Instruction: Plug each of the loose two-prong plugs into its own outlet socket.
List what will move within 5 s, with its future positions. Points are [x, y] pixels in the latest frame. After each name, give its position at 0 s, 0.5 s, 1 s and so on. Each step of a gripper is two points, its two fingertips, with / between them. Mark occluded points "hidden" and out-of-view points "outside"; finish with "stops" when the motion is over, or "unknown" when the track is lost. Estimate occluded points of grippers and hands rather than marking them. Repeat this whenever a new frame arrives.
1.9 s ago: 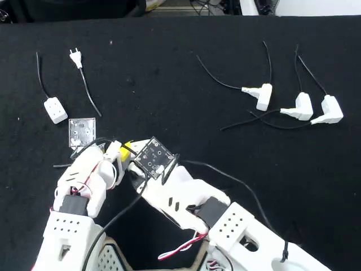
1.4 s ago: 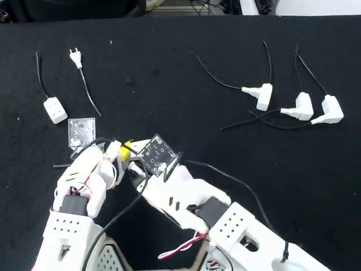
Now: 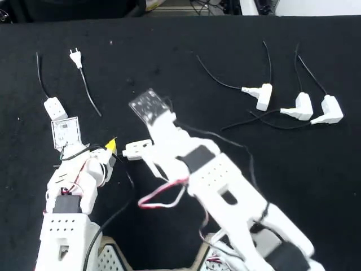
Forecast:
right gripper: [150, 153]/[157, 146] [152, 151]/[160, 145] [176, 151]/[184, 145] [188, 171]/[196, 165] [187, 174]/[195, 167] [186, 172]/[194, 165] [186, 170]/[194, 163] [187, 170]/[194, 164] [189, 176]/[197, 169] [189, 173]/[197, 167] [189, 171]/[197, 164]

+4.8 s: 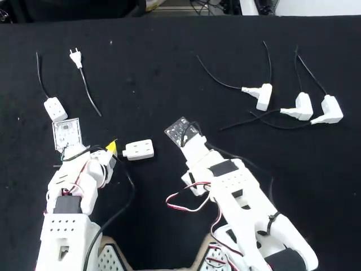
white two-prong plug with black cord: [196, 170] [194, 169] [176, 169] [154, 170] [139, 173] stops
left gripper: [89, 146]/[116, 140] [89, 146]/[116, 140] [88, 145]/[115, 139] [88, 144]/[115, 137] [87, 143]/[115, 135] [104, 145]/[131, 141] [106, 146]/[134, 142] stops
right gripper: [190, 172]/[197, 165] [188, 171]/[196, 164] [170, 171]/[177, 164] [147, 172]/[153, 164] [131, 175]/[137, 167] stops

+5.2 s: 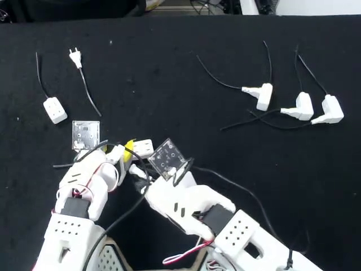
white two-prong plug with black cord: [139, 172] [139, 172] [141, 171] [142, 171] [143, 172] [145, 174] [145, 171] [154, 169] [162, 168] [168, 167] hidden
left gripper: [105, 145]/[134, 139] [105, 145]/[134, 139] [105, 145]/[134, 139] [106, 145]/[134, 140] [107, 146]/[135, 142] [107, 148]/[134, 144] [105, 146]/[133, 140] [103, 147]/[130, 142] [101, 148]/[127, 144] [96, 149]/[123, 145] [89, 149]/[116, 142]
right gripper: [131, 174]/[138, 165] [131, 173]/[138, 165] [133, 172]/[139, 164] [133, 173]/[140, 164] [134, 174]/[141, 166] [137, 176]/[143, 168] [137, 173]/[144, 165] [147, 172]/[154, 163] [156, 170]/[163, 162] [162, 171]/[169, 163] [162, 175]/[169, 167]

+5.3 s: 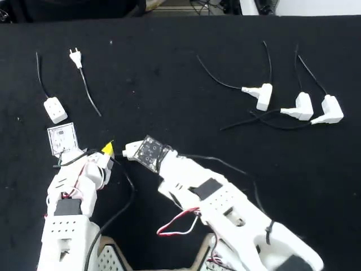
white two-prong plug with black cord: hidden hidden hidden hidden hidden [161, 171] [161, 171] [162, 171] [162, 171] [165, 167] [167, 162]
right gripper: [162, 178]/[169, 170] [167, 166]/[174, 158] [168, 165]/[175, 157] [165, 167]/[172, 159] [160, 169]/[167, 162] [156, 172]/[163, 164] [156, 173]/[163, 165] [157, 173]/[164, 166] [158, 174]/[165, 166] [160, 170]/[167, 163] [162, 164]/[169, 157]

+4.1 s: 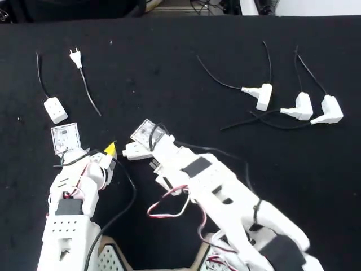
white two-prong plug with black cord: [162, 171] [165, 166] [168, 161] [169, 159] [168, 166] [167, 164] hidden hidden hidden [135, 177] [135, 177]
left gripper: [88, 149]/[115, 142] [88, 149]/[115, 142] [88, 149]/[115, 142] [88, 149]/[115, 142] [88, 149]/[115, 142] [88, 149]/[115, 142] [88, 149]/[115, 142] [88, 149]/[115, 142] [103, 150]/[129, 147] stops
right gripper: [158, 174]/[165, 167] [160, 169]/[167, 162] [163, 163]/[170, 156] [164, 161]/[172, 154] [163, 167]/[170, 160] [162, 165]/[169, 159] [148, 169]/[155, 162] [127, 176]/[133, 168] [127, 176]/[133, 168] [127, 180]/[134, 172] [128, 180]/[135, 171]

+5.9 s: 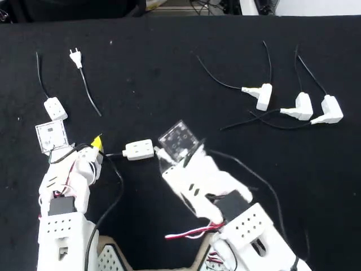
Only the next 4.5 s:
white two-prong plug with black cord: [164, 155] [162, 145] [159, 143] [155, 142] [151, 141] [154, 136] [155, 137] [157, 143] [151, 141] [149, 143]
right gripper: [159, 158]/[166, 150] [156, 147]/[163, 139] [153, 145]/[160, 139] [150, 143]/[158, 138] [147, 141]/[155, 137] [150, 135]/[158, 132] [151, 136]/[159, 133] [153, 142]/[161, 139] [147, 141]/[155, 137] [145, 142]/[153, 139]

